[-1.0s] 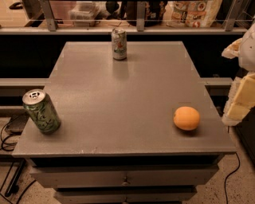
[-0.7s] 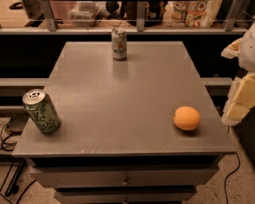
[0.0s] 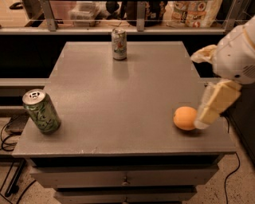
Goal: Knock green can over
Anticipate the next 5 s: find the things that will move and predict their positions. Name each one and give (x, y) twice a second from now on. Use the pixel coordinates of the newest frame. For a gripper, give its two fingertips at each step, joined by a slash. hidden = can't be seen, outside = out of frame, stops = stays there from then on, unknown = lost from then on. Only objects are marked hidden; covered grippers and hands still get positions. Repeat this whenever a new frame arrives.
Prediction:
green can: (42, 112) (42, 112) (42, 112) (42, 112) (42, 112) (42, 112) (42, 112) (42, 112) (41, 112) (49, 107) (54, 98)
robot gripper: (198, 125)/(192, 58) (157, 125)/(151, 59) (131, 126)/(127, 62) (113, 127)/(112, 65) (95, 128)/(96, 67) (70, 130)/(71, 71) (49, 135)/(50, 77) (37, 135)/(39, 84) (29, 126)/(35, 94) (38, 117)/(44, 90) (44, 110)/(49, 81)

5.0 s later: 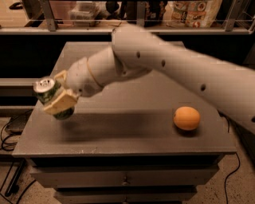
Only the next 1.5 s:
green can: (54, 98) (82, 70) (97, 70) (102, 79)
robot gripper: (44, 110)/(49, 81) (76, 83)/(76, 55) (99, 81)/(96, 53) (113, 88)/(107, 60)

